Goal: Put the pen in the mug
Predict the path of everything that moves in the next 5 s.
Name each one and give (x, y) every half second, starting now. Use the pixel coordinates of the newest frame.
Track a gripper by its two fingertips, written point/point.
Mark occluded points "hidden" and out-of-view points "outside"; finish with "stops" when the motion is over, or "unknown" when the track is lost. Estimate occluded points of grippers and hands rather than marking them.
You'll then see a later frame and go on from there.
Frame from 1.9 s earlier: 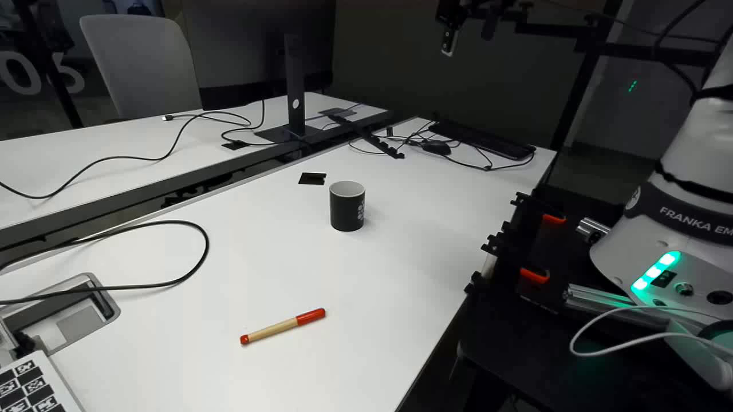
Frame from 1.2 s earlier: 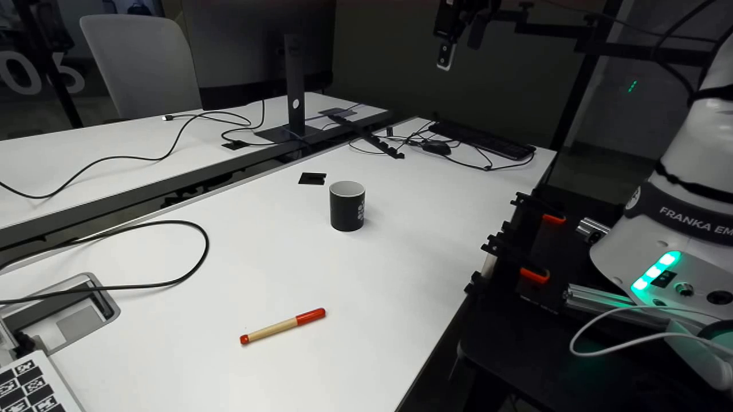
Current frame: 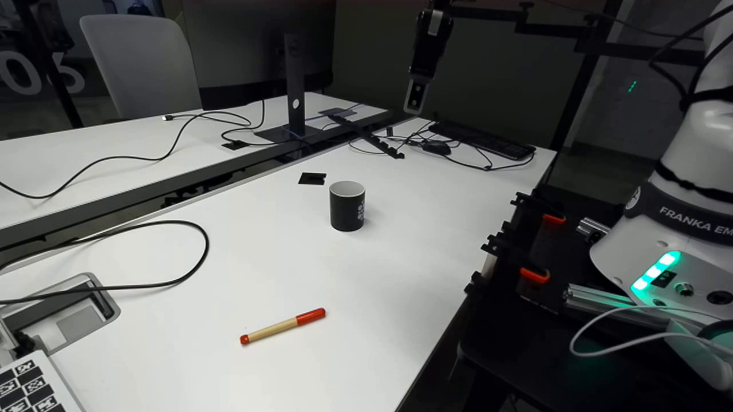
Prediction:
gripper: (414, 89)/(408, 110) (385, 126)/(392, 149) (379, 125)/(389, 149) (353, 150)/(381, 177) (323, 179)/(362, 198) (324, 186)/(361, 203) (262, 188)/(281, 219) (274, 238)/(288, 277) (279, 255)/(292, 293) (275, 257)/(288, 296) (260, 274)/(273, 319)

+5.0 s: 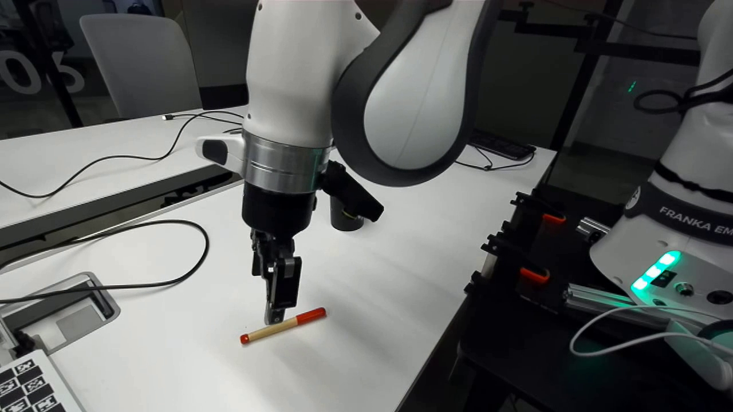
gripper: (260, 274)/(273, 319) (251, 290)/(262, 333) (258, 292)/(264, 334) (258, 300)/(266, 342) (257, 309)/(266, 353) (259, 303)/(264, 349) (259, 309)/(264, 357) (261, 309)/(266, 356) (256, 323)/(260, 350) (253, 330)/(253, 338) (251, 328)/(252, 335)

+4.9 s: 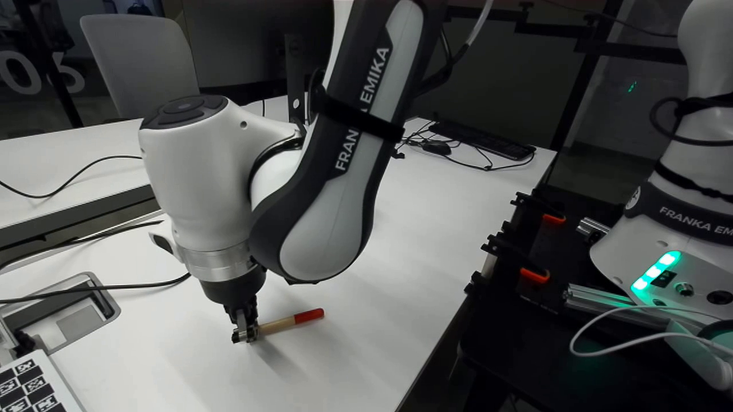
tan pen with red cap: (281, 325) (269, 324) (257, 323) (236, 306) (209, 279) (183, 251) (212, 205) (254, 192) (270, 185) (277, 171) (289, 161)
gripper: (252, 329)/(252, 336) (246, 328)/(246, 335) (245, 328)/(246, 336) (188, 307)/(187, 315) (178, 272)/(176, 280) (154, 245)/(150, 252) (175, 179)/(170, 185) (242, 177)/(238, 183) (249, 163)/(244, 168) (259, 149)/(255, 154) (283, 137)/(278, 141)

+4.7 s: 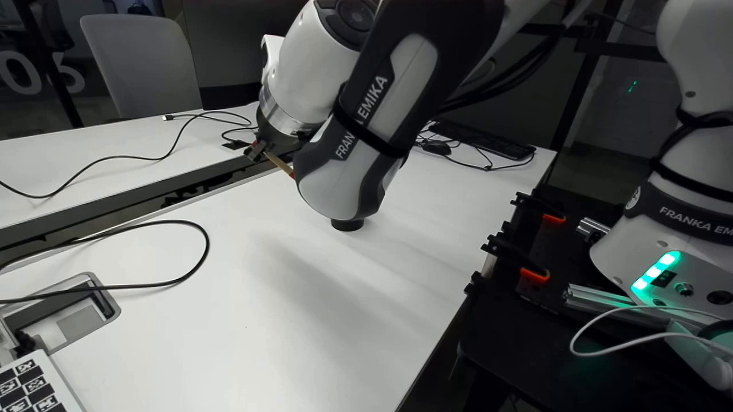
tan pen with red cap: (279, 164) (297, 158) (315, 153) (329, 149) (328, 153) (328, 155) (331, 154) hidden hidden hidden hidden
gripper: (262, 148)/(258, 153) (304, 128)/(299, 132) (311, 128)/(306, 131) (317, 128)/(312, 131) (311, 135)/(306, 137) (313, 136)/(308, 138) (319, 135)/(314, 137) (328, 135)/(323, 137) (329, 140)/(324, 141) (330, 140)/(325, 141) (337, 139)/(322, 144)

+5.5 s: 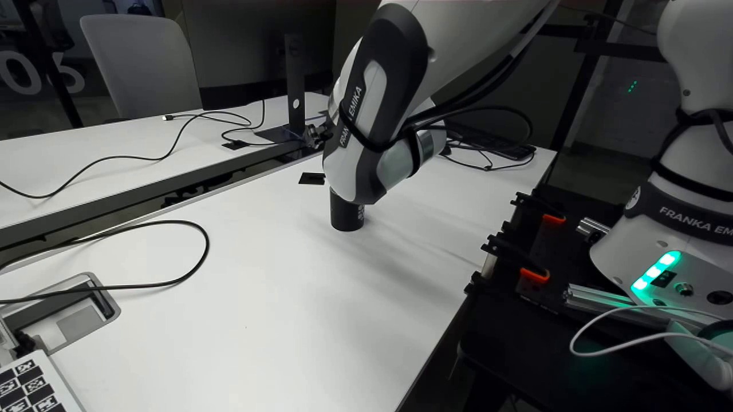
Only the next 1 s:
gripper: (348, 135)/(314, 144) (335, 148)/(302, 165) (327, 147)/(302, 171)

